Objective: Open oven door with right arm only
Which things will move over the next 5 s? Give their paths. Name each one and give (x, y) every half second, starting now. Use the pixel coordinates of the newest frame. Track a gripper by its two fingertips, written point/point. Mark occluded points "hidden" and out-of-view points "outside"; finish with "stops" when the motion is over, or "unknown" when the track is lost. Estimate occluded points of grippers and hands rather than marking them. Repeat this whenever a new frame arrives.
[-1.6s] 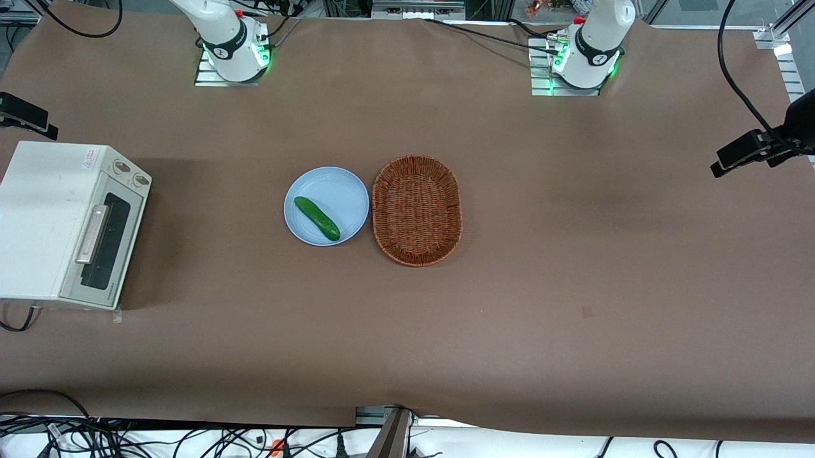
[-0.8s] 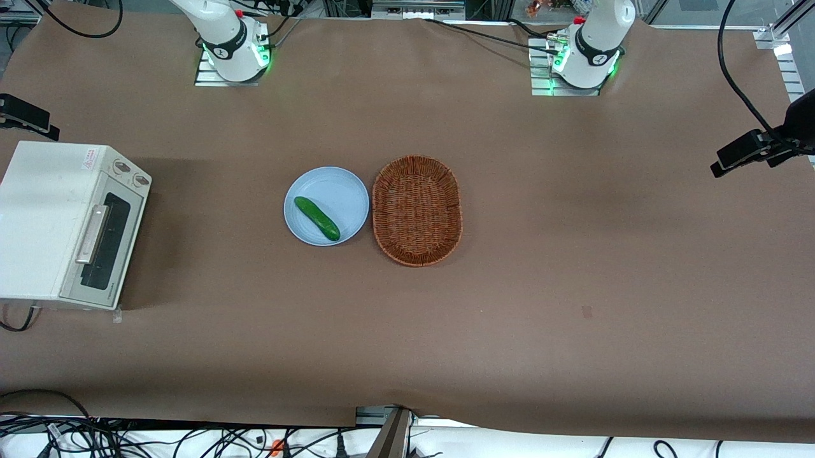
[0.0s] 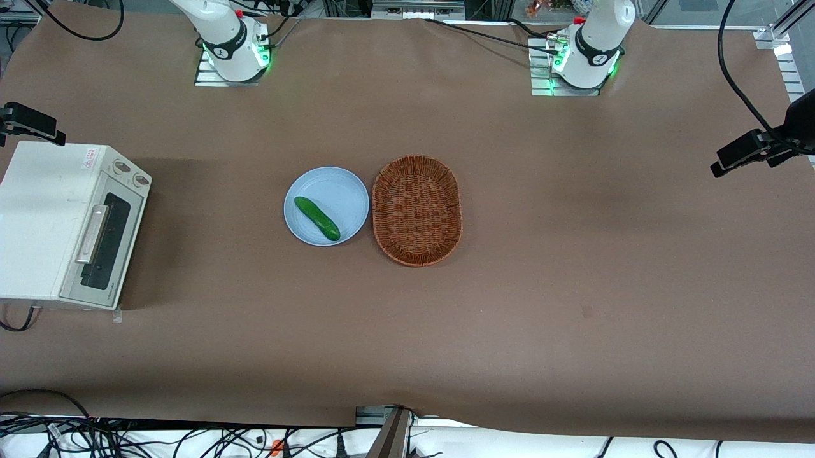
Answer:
gripper: (7, 141)/(62, 140) (25, 147)/(77, 144) (78, 165)/(106, 162) (121, 180)/(121, 180) (126, 197)/(127, 197) (98, 206)/(99, 206) (89, 216)/(90, 216) (90, 217)/(91, 217) (91, 219)/(91, 219) (94, 220)/(94, 220) (115, 223)/(115, 223)

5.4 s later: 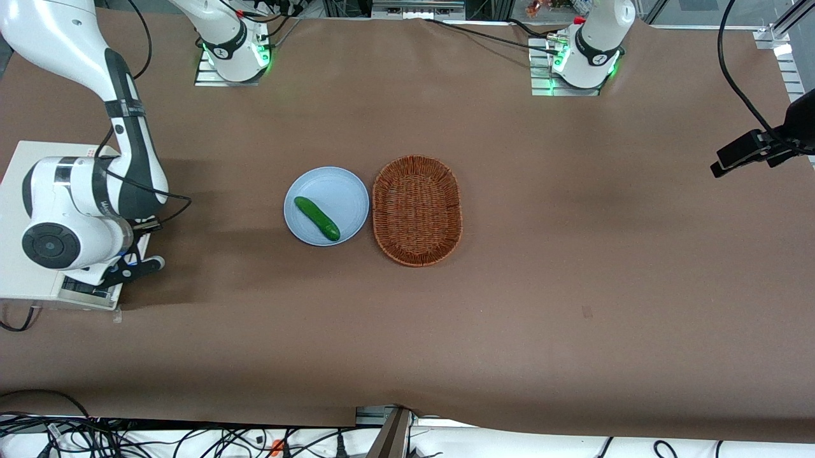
toaster oven door: (120, 244) (134, 247) (147, 250) (154, 251) stops
gripper: (144, 229)/(144, 229) (171, 237)/(171, 237) (192, 245)/(192, 245) (197, 248)/(198, 247) (199, 246)/(199, 246) (214, 242)/(214, 242) (190, 230)/(201, 231) (142, 224)/(180, 220) (93, 184)/(137, 180) (52, 153)/(98, 146) (20, 140)/(73, 134)

